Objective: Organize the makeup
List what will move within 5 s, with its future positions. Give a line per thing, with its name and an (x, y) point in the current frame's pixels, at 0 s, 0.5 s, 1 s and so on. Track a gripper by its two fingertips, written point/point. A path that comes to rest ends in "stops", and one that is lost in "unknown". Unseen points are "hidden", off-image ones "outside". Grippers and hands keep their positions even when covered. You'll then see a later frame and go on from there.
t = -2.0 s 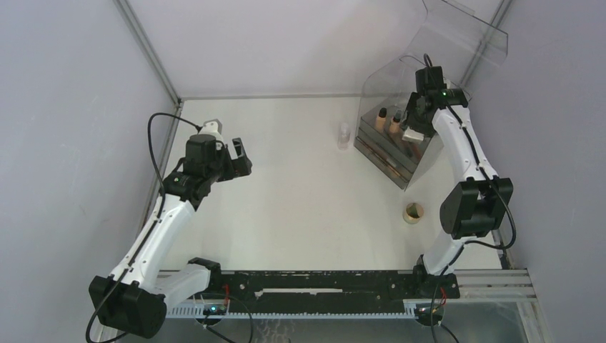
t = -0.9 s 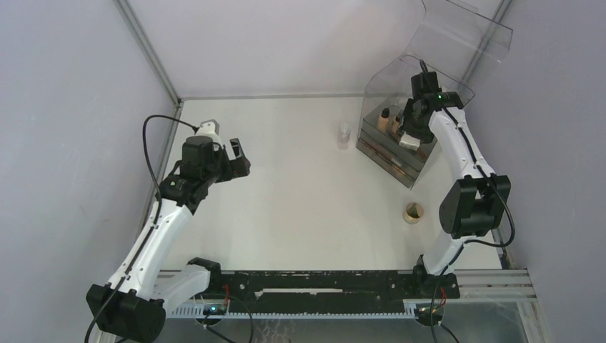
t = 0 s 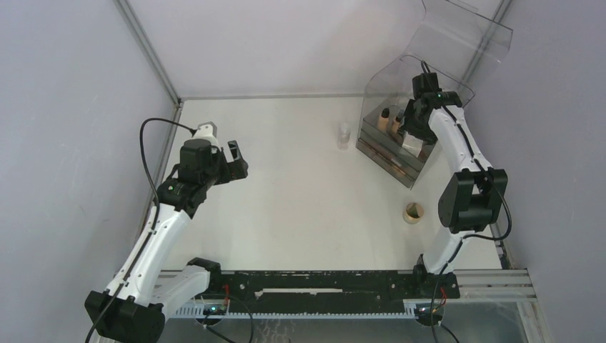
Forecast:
round beige powder jar: (413, 212) (413, 212) (412, 213) (412, 214) (407, 212) (402, 197) (398, 168) (395, 142) (397, 136) (397, 133) (404, 136)
robot's right gripper: (406, 136)/(425, 143) (378, 130)/(401, 132) (388, 209)/(409, 216) (406, 205)/(427, 219) (403, 208)/(418, 218) (376, 199)/(393, 202) (387, 135)/(405, 138) (389, 140)/(406, 143) (392, 133)/(409, 137) (391, 129)/(407, 133) (400, 133)/(416, 137)

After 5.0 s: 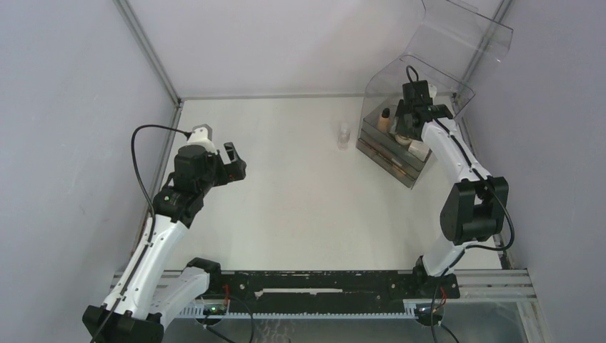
small clear bottle: (344, 135) (344, 135) (344, 135) (344, 135) (344, 135) (344, 135) (344, 135) (353, 131) (384, 126) (407, 135) (404, 135)
robot's left gripper: (217, 168)/(243, 163) (216, 169)/(243, 163) (215, 169)/(242, 164) (214, 169)/(241, 163) (203, 171)/(231, 163) (196, 173)/(224, 165) stops
robot's right gripper: (400, 133)/(416, 137) (408, 132)/(424, 137) (409, 132)/(429, 138) (378, 114)/(402, 118) (329, 132)/(351, 130) (335, 130)/(356, 129) (340, 132)/(353, 132) (341, 129)/(351, 129) (401, 117)/(413, 120) (409, 127)/(421, 130) (405, 130)/(416, 133)

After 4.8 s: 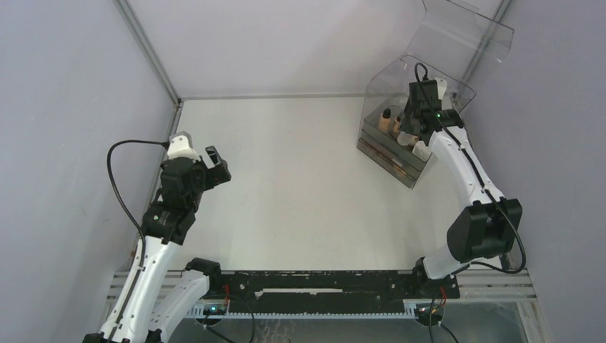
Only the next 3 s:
clear makeup organizer lid: (459, 38) (459, 38) (459, 38) (459, 38) (459, 38) (429, 81) (417, 103)
robot's right gripper: (408, 126)/(419, 129) (402, 128)/(415, 132) (403, 100)/(421, 105) (503, 18)/(528, 32) outside/(537, 4) (470, 34)/(476, 45) (457, 68)/(467, 76)

